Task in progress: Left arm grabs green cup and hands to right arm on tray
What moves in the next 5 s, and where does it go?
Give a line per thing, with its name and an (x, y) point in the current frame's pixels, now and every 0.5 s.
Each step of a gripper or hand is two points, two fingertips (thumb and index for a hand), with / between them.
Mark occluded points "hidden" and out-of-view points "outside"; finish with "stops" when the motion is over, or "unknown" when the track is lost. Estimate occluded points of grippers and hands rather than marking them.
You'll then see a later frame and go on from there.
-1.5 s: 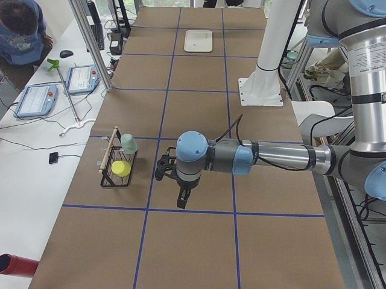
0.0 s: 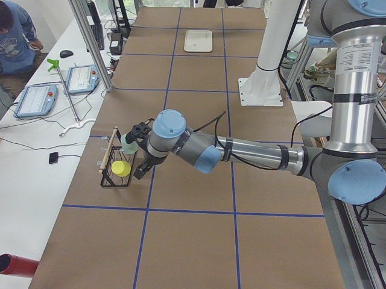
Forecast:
pale green cup: (128, 144) (128, 144) (128, 144) (128, 144) (128, 144) (129, 144) (129, 144) (129, 139) (129, 131) (129, 123) (135, 106)
person's hand: (35, 47)/(40, 50) (26, 49)/(30, 53) (17, 52)/(21, 55) (10, 54)/(14, 58) (8, 57)/(12, 60) outside outside outside outside outside outside
robot's left gripper: (141, 176)/(156, 161) (124, 162)/(140, 148) (128, 139)/(141, 126) (126, 137)/(137, 125) (123, 143)/(134, 131) (123, 145)/(134, 134) (124, 147)/(134, 136) (124, 147)/(132, 139) (120, 137)/(128, 129) (123, 127)/(131, 118) (129, 111)/(135, 101)

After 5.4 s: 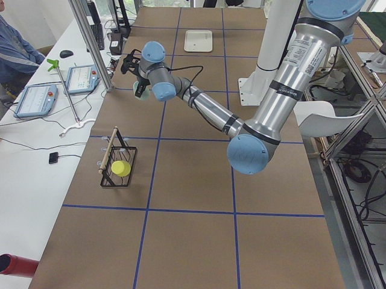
pale green cup: (141, 90) (152, 74) (164, 58) hidden hidden hidden hidden hidden hidden hidden hidden
robot's left gripper: (139, 95)/(144, 84) (151, 75)/(155, 64) (162, 64)/(164, 53) (174, 51)/(176, 38) (184, 36)/(187, 23) (191, 26)/(193, 12) stops
robot's right gripper: (187, 2)/(186, 0) outside outside/(181, 2) outside/(179, 7) outside/(183, 4) outside/(188, 5) outside/(193, 9) outside/(193, 13) outside/(191, 16) outside/(191, 16) (192, 3)/(191, 13)

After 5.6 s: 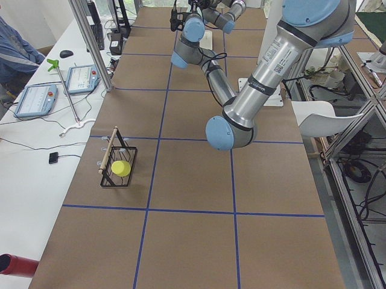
pale green cup: hidden hidden (185, 14) (184, 16) (182, 19) (180, 22) (188, 22) (194, 24) (196, 27) (197, 30) (196, 34)
robot's left gripper: (192, 24)/(193, 9) (191, 25)/(193, 6) (190, 27)/(192, 8) (188, 35)/(190, 16) (182, 53)/(184, 35) (170, 78)/(174, 63) (158, 107)/(165, 93) (147, 137)/(157, 124) (146, 166)/(158, 151) (172, 197)/(179, 178) (179, 202)/(185, 182)
robot's right gripper: (192, 6)/(192, 10) (192, 7)/(192, 7) (191, 9)/(191, 10) (178, 20)/(178, 21) (172, 18)/(172, 18) (178, 20)/(179, 20) (187, 22)/(187, 21) (194, 24)/(194, 24) (196, 29)/(196, 28) (196, 32)/(196, 32) (195, 37)/(195, 36)

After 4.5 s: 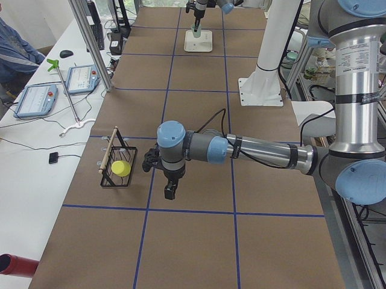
pale green cup: (197, 31) (196, 35) (196, 39) stops
robot's left gripper: (173, 198)/(180, 179) (179, 202)/(185, 182) (179, 202)/(185, 183) (179, 202)/(185, 183) (181, 204)/(187, 184) (186, 207)/(191, 186) (187, 211)/(193, 189) (191, 218)/(196, 194) (195, 220)/(199, 196) (202, 220)/(205, 197) (205, 222)/(208, 198)
robot's right gripper: (196, 33)/(196, 33) (195, 37)/(195, 37) (195, 39)/(195, 39) (195, 39)/(196, 36) (193, 29)/(194, 23) (194, 15)/(193, 9) (197, 4)/outside (203, 4)/outside (199, 2)/outside stops

